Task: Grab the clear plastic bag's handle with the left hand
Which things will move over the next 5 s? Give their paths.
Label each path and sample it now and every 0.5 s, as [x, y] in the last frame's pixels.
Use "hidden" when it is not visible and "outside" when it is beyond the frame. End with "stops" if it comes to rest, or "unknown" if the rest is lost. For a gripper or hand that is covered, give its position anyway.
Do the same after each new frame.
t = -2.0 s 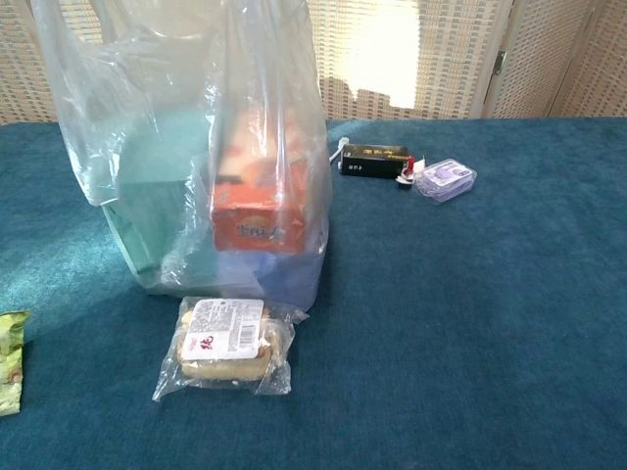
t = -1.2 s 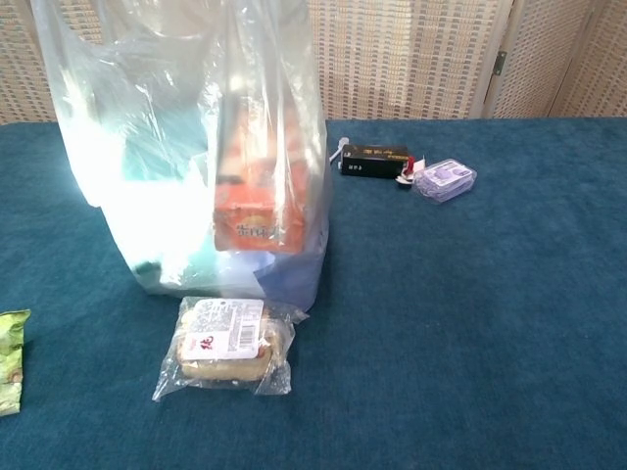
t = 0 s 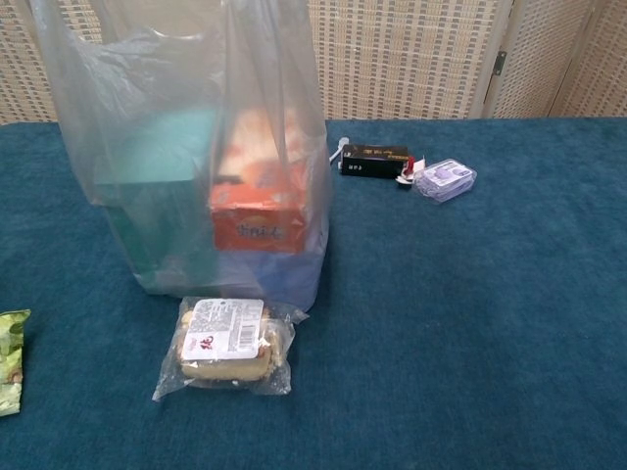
clear plastic bag with groceries: [196, 145] [196, 145] [196, 145] [202, 146] [202, 146] [202, 146] [204, 147] [208, 148] stops

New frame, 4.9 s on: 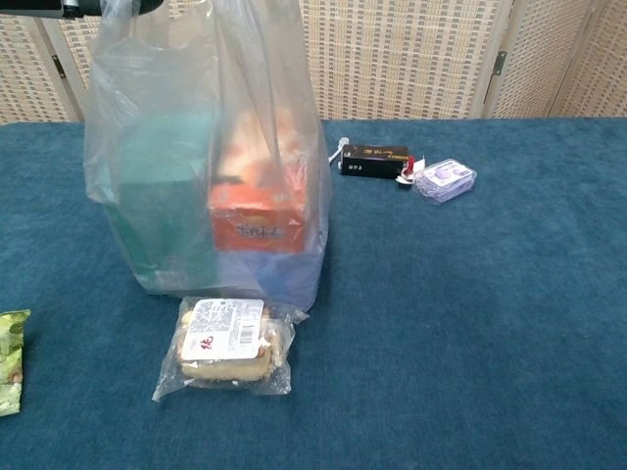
clear plastic bag with groceries: [209, 151] [207, 152] [205, 152] [219, 155] [220, 154] [214, 153] [214, 154] [219, 153] [219, 154] [223, 164] [225, 169]
wrapped bread with white label: [227, 345] [227, 345] [227, 345] [227, 345] [227, 345] [227, 345] [227, 345] [227, 345] [227, 345] [229, 355] [229, 360]

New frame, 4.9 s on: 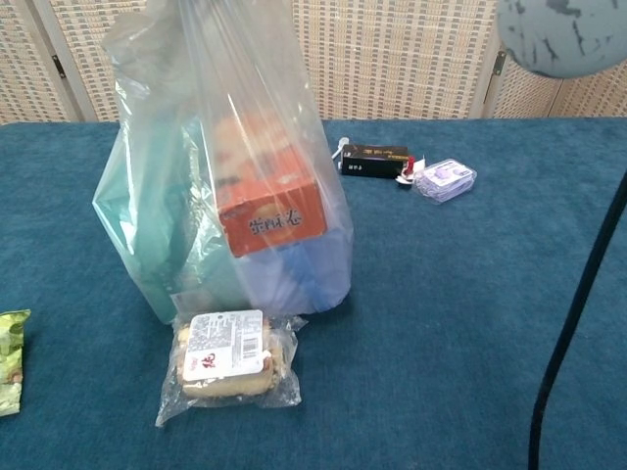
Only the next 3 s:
clear plastic bag with groceries: [223, 168] [230, 170] [228, 168] [220, 166] [182, 162] [156, 151] [142, 144]

